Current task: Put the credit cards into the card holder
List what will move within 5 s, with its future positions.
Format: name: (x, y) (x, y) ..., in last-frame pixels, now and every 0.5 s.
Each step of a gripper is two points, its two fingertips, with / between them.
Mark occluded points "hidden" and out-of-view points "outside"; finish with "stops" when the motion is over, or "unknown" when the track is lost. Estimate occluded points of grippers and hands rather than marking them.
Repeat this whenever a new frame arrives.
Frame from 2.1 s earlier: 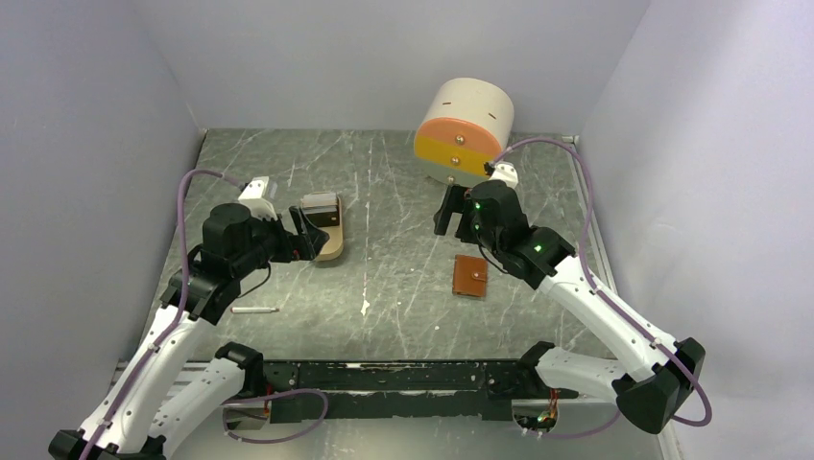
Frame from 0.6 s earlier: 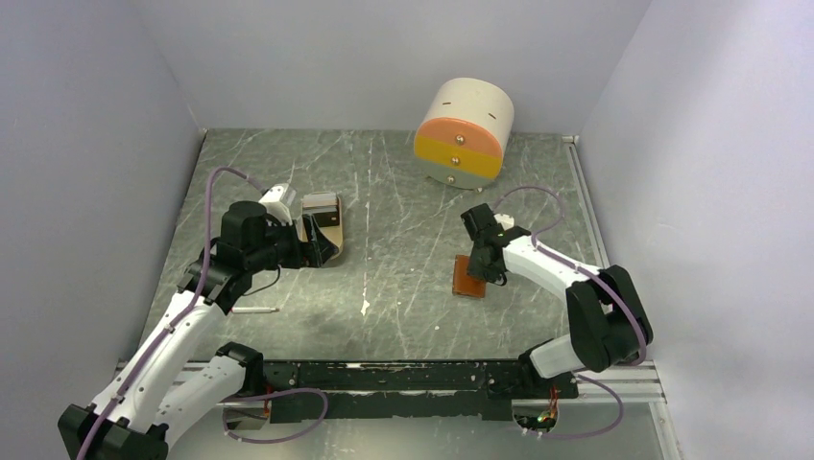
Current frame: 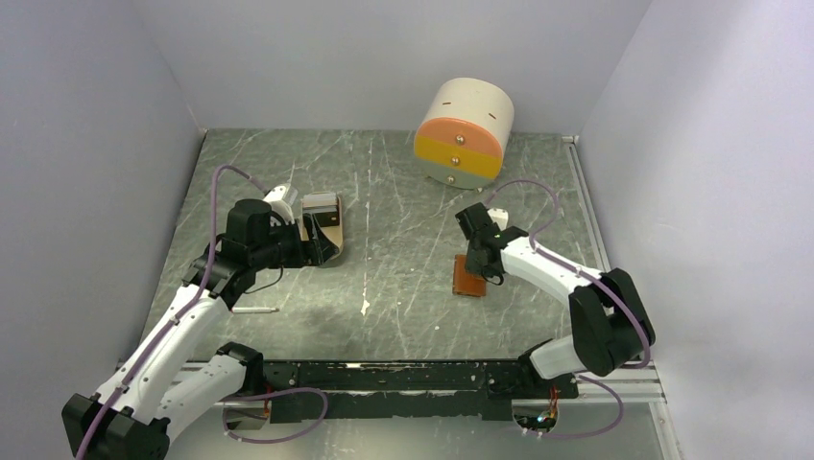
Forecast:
brown leather card holder: (469, 276) (446, 270) (420, 262) (390, 263) (380, 266) (378, 279) (370, 295) (384, 289) (393, 285) stops
robot's left gripper: (313, 250)/(337, 247) (313, 250)/(337, 248) (322, 254)/(342, 252) (356, 257)/(370, 253) (366, 259)/(367, 259) (347, 268)/(365, 261) (347, 279)/(363, 272) (348, 283)/(362, 277) (356, 285)/(367, 278) (367, 285)/(376, 279) (376, 280)/(376, 280)
robot's right gripper: (474, 270)/(480, 271) (477, 273)/(478, 273) (444, 262)/(444, 262) (395, 259)/(395, 259) (393, 256)/(393, 256) (390, 265)/(390, 265) (394, 277)/(394, 277) (426, 279)/(426, 279) (438, 283)/(438, 283) stops

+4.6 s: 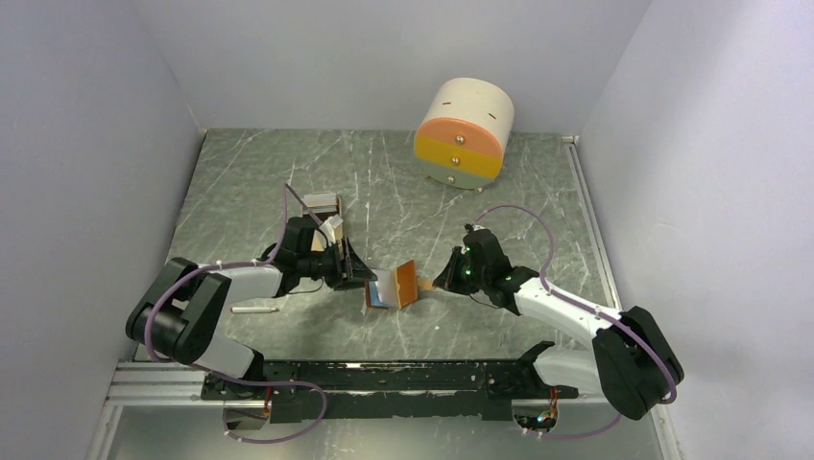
robot's left gripper: (368, 284)/(377, 278) (375, 281)/(375, 281) (371, 280)/(371, 280) (365, 285)/(365, 285) (360, 290)/(360, 290) (358, 295)/(359, 295) (360, 295)/(363, 293) (362, 287)/(371, 282) (364, 287)/(371, 284) (368, 287)/(369, 287) (359, 286)/(359, 286)
robot's right gripper: (436, 282)/(436, 282) (431, 281)/(441, 283) (406, 272)/(421, 274) (400, 283)/(418, 284) (406, 281)/(420, 282) (404, 284)/(411, 285) (401, 285)/(403, 285) (405, 288)/(406, 288) (405, 288)/(406, 288) (404, 288)/(407, 289) (397, 270)/(408, 271)

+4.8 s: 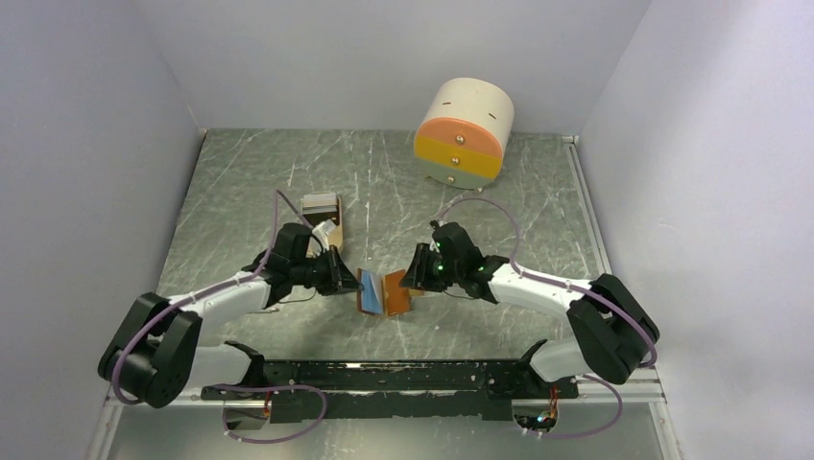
brown leather card holder: (384, 294) (376, 298) (368, 303) (361, 308) (361, 308) (361, 308) (364, 307) (371, 306) (375, 304) stops
tan oval card tray: (323, 227) (323, 227) (323, 227) (323, 227) (324, 227) (329, 226) (352, 227) (383, 232) (393, 234) stops
black credit card: (322, 219) (322, 219) (322, 219) (322, 219) (322, 219) (328, 217) (352, 219) (385, 222) (396, 224) stops
robot's left gripper: (363, 287)/(363, 287) (346, 293)/(346, 293) (340, 304)/(340, 304) (340, 304)/(340, 304) (340, 305)/(340, 305) (340, 305)/(340, 305) (340, 305)/(341, 305) (351, 302)/(351, 302) (354, 299)/(355, 298) (356, 294)/(356, 294) (357, 292)/(357, 291)
robot's right gripper: (401, 283)/(410, 285) (373, 228)/(385, 229) (341, 231)/(353, 234) (340, 232)/(348, 233) (342, 232)/(346, 233) (347, 237)/(349, 237) (368, 237)/(370, 238) (409, 244)/(410, 245) (412, 243)/(418, 245) (407, 239)/(423, 244) (393, 260)/(416, 261)

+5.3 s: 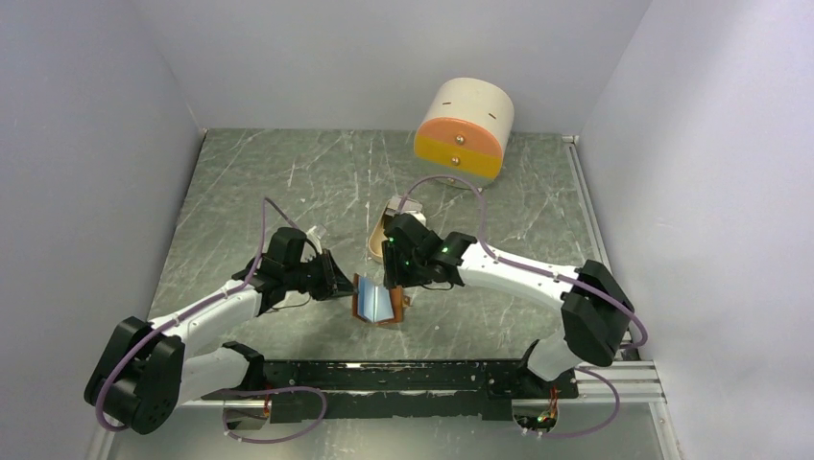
robot's right gripper: (386, 282)/(406, 280) (387, 293)/(405, 291) (391, 298)/(409, 295) (399, 299)/(411, 297) (379, 271)/(396, 264) (393, 228)/(414, 215) (395, 219)/(412, 200) (391, 219)/(408, 195) (395, 224)/(412, 199) stops

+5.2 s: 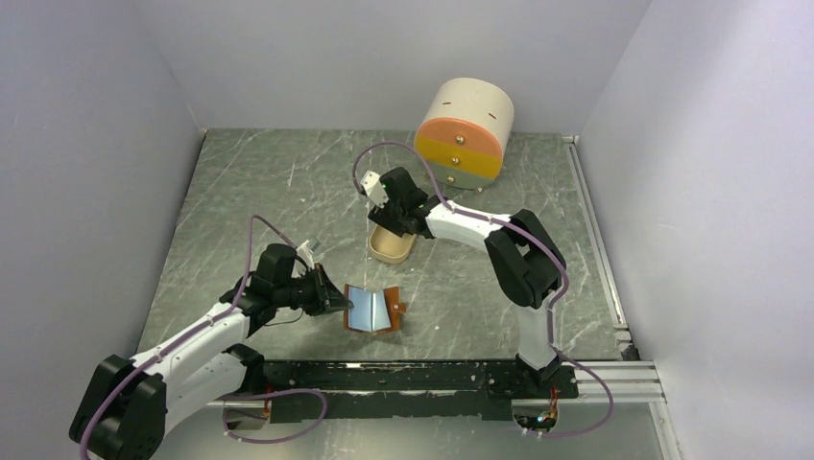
black credit card: hidden hidden hidden hidden (396, 217) (391, 236) (383, 284) (384, 289) (394, 297) stops
robot's right gripper: (396, 221)/(411, 199) (396, 216)/(408, 198) (397, 211)/(405, 200) (395, 210)/(395, 210) (389, 216)/(389, 215) (392, 229)/(392, 229) (384, 278)/(384, 278) (384, 281)/(384, 281) (394, 290)/(394, 290) stops

